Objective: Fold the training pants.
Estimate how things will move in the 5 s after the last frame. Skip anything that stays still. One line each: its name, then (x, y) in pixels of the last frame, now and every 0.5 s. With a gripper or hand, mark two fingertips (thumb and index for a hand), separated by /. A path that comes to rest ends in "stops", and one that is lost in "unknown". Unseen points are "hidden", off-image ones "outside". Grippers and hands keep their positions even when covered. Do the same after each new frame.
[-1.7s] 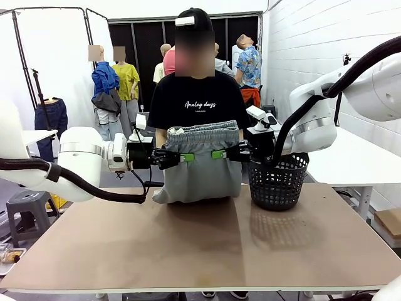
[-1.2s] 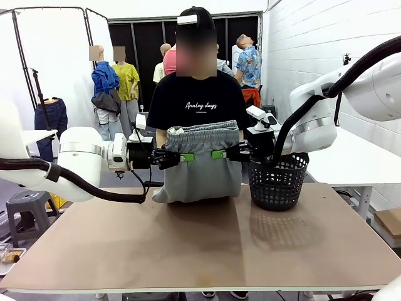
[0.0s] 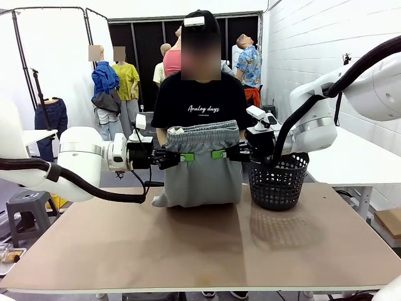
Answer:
gray training pants: (202, 167) (202, 171) (202, 174) (202, 173) (202, 173) (202, 173) (202, 173) (202, 173) (202, 174) (202, 175) (202, 177)
hand on the left: (179, 164)/(177, 172) (182, 146)/(180, 153) (185, 128)/(184, 134) (183, 121)/(181, 128) (183, 127)/(187, 135) (186, 126)/(188, 133) (190, 124)/(187, 129) (182, 120)/(180, 126) (175, 116)/(173, 124) (183, 116)/(184, 119) (196, 118)/(200, 114)
hand on the right: (225, 162)/(227, 171) (222, 144)/(223, 151) (218, 125)/(219, 131) (217, 116)/(218, 124) (218, 122)/(214, 130) (222, 123)/(219, 130) (227, 122)/(226, 129) (225, 119)/(226, 125) (222, 116)/(227, 121) (220, 120)/(224, 127) (218, 125)/(221, 135)

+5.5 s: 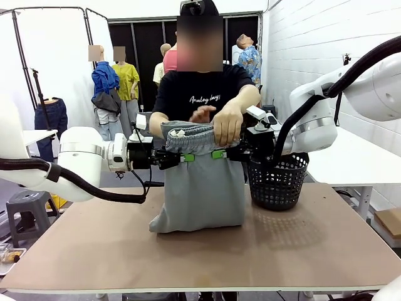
hand on the left: (208, 119)/(216, 108) (207, 130)/(211, 147) (209, 134)/(212, 140) stops
hand on the right: (216, 130)/(217, 144) (216, 130)/(216, 142) (225, 96)/(221, 100) (240, 110)/(238, 111) (252, 145)/(254, 155) (250, 147)/(252, 156) (250, 148)/(251, 158) (249, 151)/(249, 161) stops
robot's left gripper: (194, 157)/(194, 156) (194, 157)/(194, 156) (194, 157)/(194, 157) (194, 157)/(194, 157) (194, 157)/(194, 157) (194, 157)/(194, 157) (194, 158)/(194, 156) (193, 161)/(193, 153) (190, 163)/(190, 151) (188, 163)/(188, 151) (181, 164)/(179, 152)
robot's right gripper: (211, 154)/(212, 155) (211, 154)/(212, 154) (211, 154)/(212, 155) (211, 154)/(212, 155) (211, 154)/(212, 155) (211, 154)/(212, 155) (211, 154)/(212, 155) (210, 152)/(216, 158) (212, 149)/(221, 160) (212, 149)/(221, 160) (219, 146)/(225, 158)

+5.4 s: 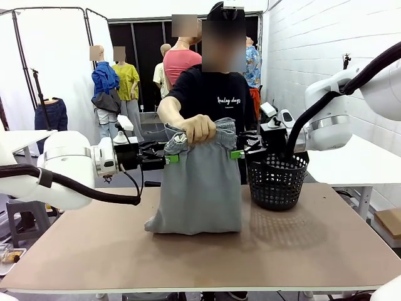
robot's left gripper: (178, 158)/(172, 146) (177, 156)/(169, 143) (178, 161)/(170, 147) (180, 163)/(175, 148) (183, 164)/(180, 149) (185, 167)/(183, 152) (189, 168)/(186, 154) (194, 161)/(191, 150) (196, 156)/(193, 152) stops
robot's right gripper: (226, 143)/(230, 155) (225, 144)/(228, 156) (223, 145)/(227, 157) (220, 153)/(227, 163) (218, 156)/(225, 166) (211, 156)/(214, 167) (208, 151)/(209, 162) (205, 154)/(208, 163) (209, 153)/(211, 156) stops

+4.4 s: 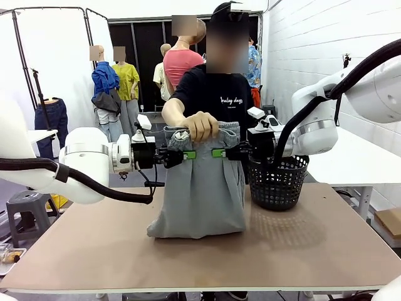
black perforated basket: (278, 179) (278, 179) (278, 179) (278, 179) (278, 179) (278, 179) (278, 179) (278, 179) (278, 179) (280, 170) (286, 153)
hand on the left: (211, 129)/(216, 137) (208, 129)/(218, 133) (198, 140)/(205, 146) (189, 151)/(192, 160) (192, 161)/(195, 172) (206, 167)/(210, 178) (203, 167)/(208, 177) (204, 163)/(213, 171) (234, 160)/(243, 168) (253, 153)/(262, 161) (266, 142)/(277, 149)
hand on the right: (248, 154)/(248, 164) (249, 154)/(249, 164) (250, 155)/(250, 165) (251, 156)/(252, 166) (251, 157)/(253, 166) (252, 157)/(253, 166) (253, 156)/(256, 166) (265, 153)/(272, 162) (283, 151)/(291, 158) (291, 144)/(298, 151) (290, 133)/(300, 138)

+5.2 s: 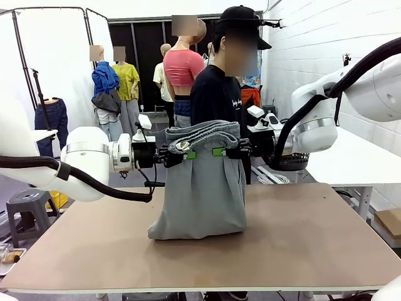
gray training pants: (202, 182) (202, 169) (202, 153) (203, 146) (203, 149) (202, 145) (203, 141) (202, 148) (202, 161) (202, 166) (203, 170)
black perforated basket: (288, 146) (307, 135) (321, 141) stops
hand on the left: (271, 138)/(283, 144) (303, 129)/(316, 134) (317, 128)/(330, 137) (290, 152)/(297, 162) (250, 182)/(248, 191) (260, 179)/(258, 189) (249, 183)/(247, 191) (246, 184)/(243, 192) (245, 184)/(242, 193) stops
hand on the right: (290, 129)/(301, 133) (299, 118)/(310, 121) (304, 118)/(312, 123) (296, 123)/(301, 130) outside outside outside outside outside outside outside
robot's left gripper: (196, 155)/(195, 154) (196, 134)/(196, 134) (197, 110)/(197, 109) (198, 104)/(197, 103) (198, 105)/(197, 105) (198, 98)/(197, 98) (199, 101)/(198, 101) (200, 111)/(199, 110) (195, 135)/(195, 135) (196, 140)/(195, 140) (196, 146)/(196, 146)
robot's right gripper: (211, 152)/(212, 153) (211, 132)/(212, 133) (211, 107)/(211, 108) (210, 102)/(210, 102) (210, 103)/(210, 103) (210, 97)/(211, 97) (210, 100)/(210, 101) (209, 111)/(209, 112) (211, 135)/(211, 135) (211, 140)/(211, 140) (211, 146)/(211, 145)

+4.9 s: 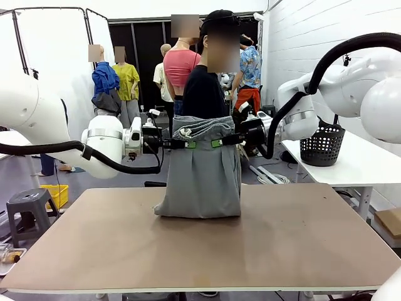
gray training pants: (202, 168) (202, 183) (202, 199) (202, 204) (201, 206) (201, 208) (201, 210) (201, 210) (204, 209) stops
hand on the left: (242, 185)/(240, 194) (246, 186)/(244, 195) (256, 186)/(253, 196) (264, 186)/(262, 195) (267, 185)/(265, 195) (271, 185)/(269, 194) (272, 184)/(271, 194) (272, 184)/(271, 194) (269, 186)/(267, 195) (264, 187)/(261, 197) (262, 187)/(260, 197)
robot's left gripper: (196, 145)/(196, 145) (194, 168)/(193, 168) (193, 185)/(193, 186) (195, 189)/(195, 190) (195, 190)/(195, 191) (197, 191)/(197, 193) (200, 197)/(199, 198) (200, 199)/(199, 200) (190, 195)/(185, 203) (187, 186)/(178, 201) (182, 177)/(171, 191)
robot's right gripper: (211, 145)/(211, 145) (211, 167)/(211, 166) (211, 183)/(211, 182) (210, 186)/(210, 185) (210, 187)/(210, 186) (212, 191)/(212, 189) (214, 196)/(214, 195) (215, 198)/(215, 196) (230, 200)/(227, 193) (238, 197)/(230, 183) (243, 192)/(234, 179)

